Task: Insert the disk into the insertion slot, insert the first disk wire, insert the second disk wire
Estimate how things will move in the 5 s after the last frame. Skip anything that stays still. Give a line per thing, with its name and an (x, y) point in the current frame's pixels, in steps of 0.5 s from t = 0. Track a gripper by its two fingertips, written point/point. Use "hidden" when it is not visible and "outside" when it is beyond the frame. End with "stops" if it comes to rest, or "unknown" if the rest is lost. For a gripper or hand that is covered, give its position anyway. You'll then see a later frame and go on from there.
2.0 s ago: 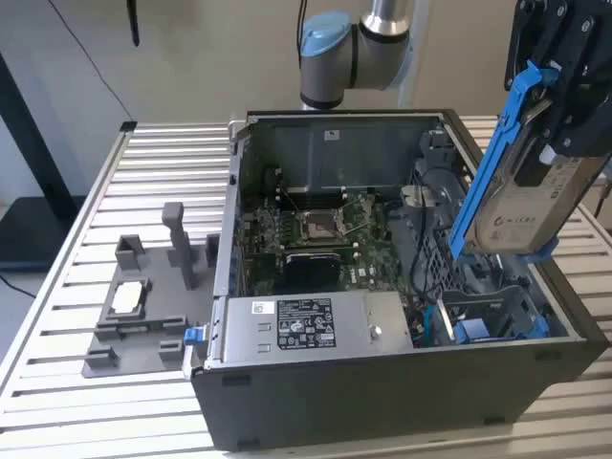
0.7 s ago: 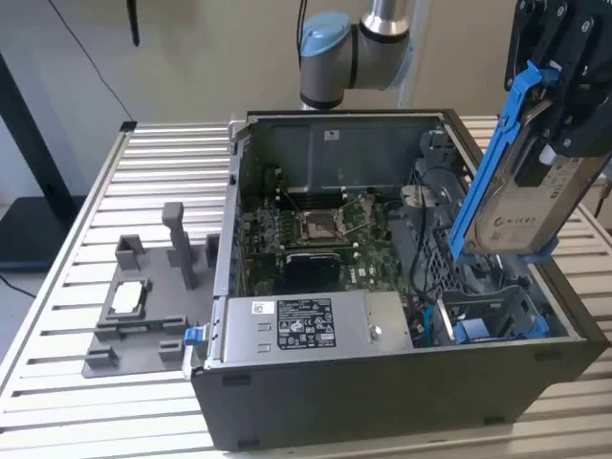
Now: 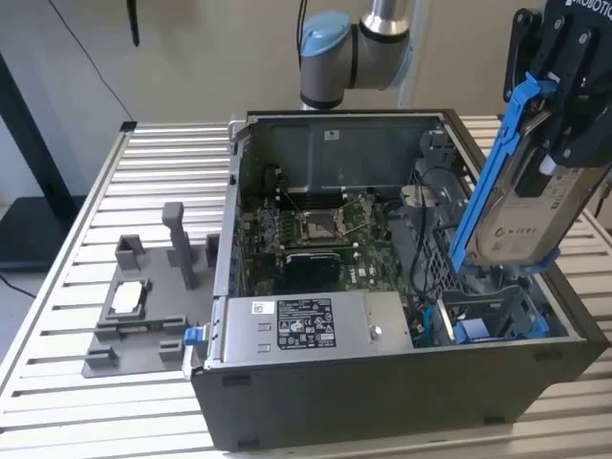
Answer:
hard disk in blue caddy: (537, 185) (537, 192) (536, 199) (534, 205) (533, 209) (533, 211) (533, 214) (533, 217) (532, 223) (531, 230) (528, 236)
black two-finger gripper: (527, 195)/(521, 180) (527, 202)/(521, 186) (526, 208)/(520, 193) (523, 214)/(517, 199) (522, 217)/(516, 202) (522, 220)/(516, 205) (521, 223)/(516, 207) (521, 225)/(515, 210) (520, 231)/(515, 216) (519, 237)/(513, 221) (517, 243)/(511, 228)

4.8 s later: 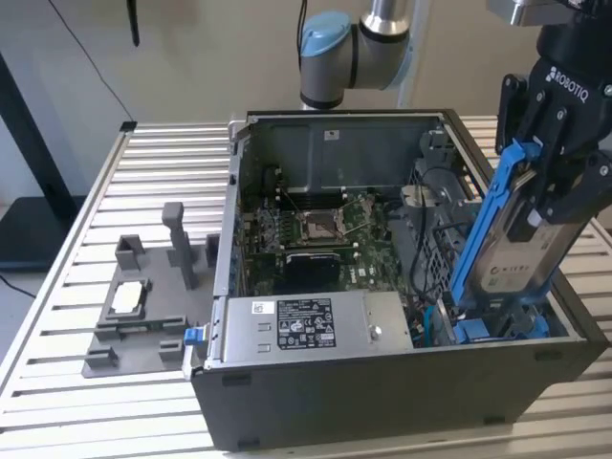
hard disk in blue caddy: (530, 233) (526, 240) (523, 247) (521, 251) (518, 254) (514, 257) (510, 260) (508, 264) (495, 293) (472, 346) (472, 346)
black two-finger gripper: (518, 240)/(513, 225) (515, 247)/(510, 232) (513, 253)/(507, 238) (511, 258)/(505, 243) (506, 259)/(501, 244) (501, 261)/(497, 246) (497, 265)/(492, 250) (496, 268)/(491, 253) (496, 273)/(488, 250) (497, 276)/(482, 239) (499, 273)/(483, 234)

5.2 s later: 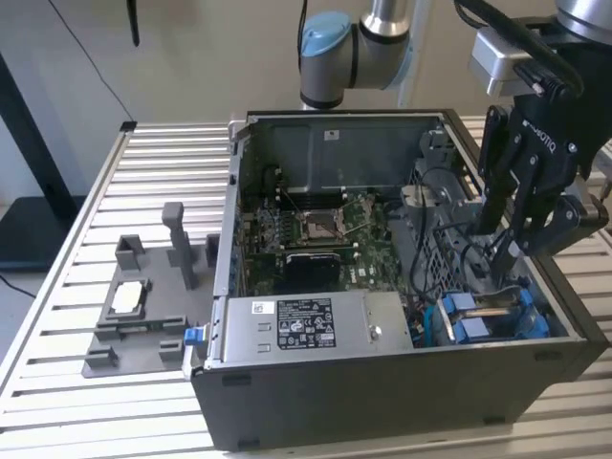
black two-finger gripper: (499, 272)/(484, 232) (498, 258)/(482, 223) (497, 251)/(481, 218) (496, 248)/(480, 215) (496, 248)/(480, 215) (496, 248)/(480, 215) (494, 247)/(479, 215) (493, 246)/(478, 214) (491, 244)/(476, 212) stops

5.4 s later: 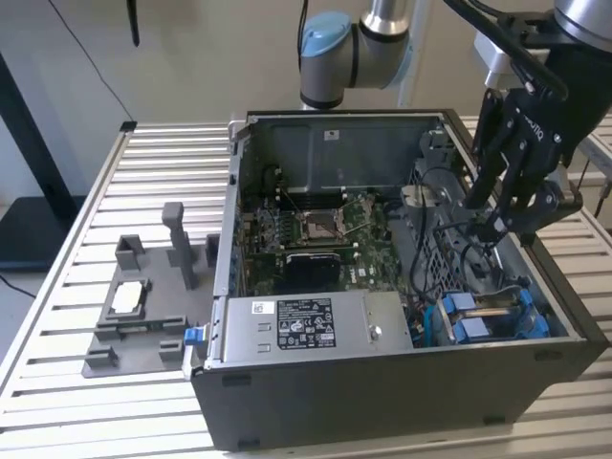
black two-finger gripper: (486, 240)/(472, 208) (484, 240)/(471, 208) (483, 240)/(470, 208) (483, 241)/(470, 208) (485, 242)/(472, 209) (485, 241)/(473, 210) (480, 236)/(474, 222) (477, 233)/(474, 228) stops

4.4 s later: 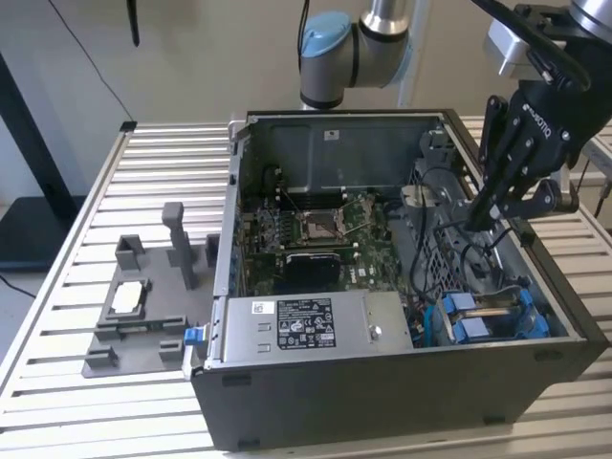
black two-finger gripper: (477, 230)/(474, 226) (478, 232)/(476, 227) (480, 234)/(477, 229) (481, 235)/(478, 230) (486, 242)/(483, 237) (490, 248)/(487, 244) (493, 251)/(490, 246) (493, 251)/(491, 247) (494, 256)/(491, 251) (495, 259)/(492, 255) (497, 262)/(494, 258)

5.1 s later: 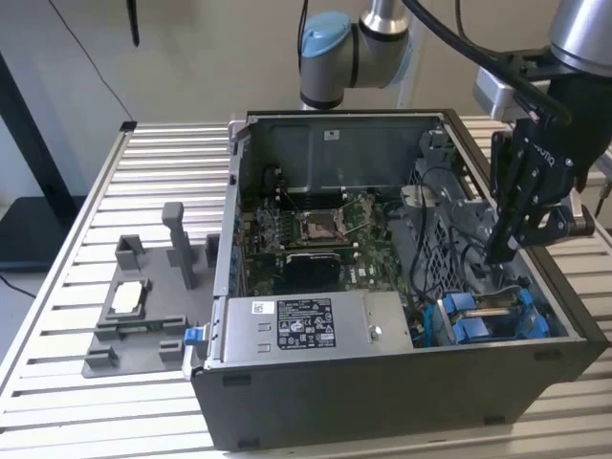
black two-finger gripper: (497, 263)/(494, 258) (498, 268)/(495, 264) (498, 274)/(495, 269) (498, 279)/(495, 274) (501, 284)/(498, 279) (505, 289)/(502, 284) (508, 294)/(505, 290) (510, 297)/(507, 292) stops

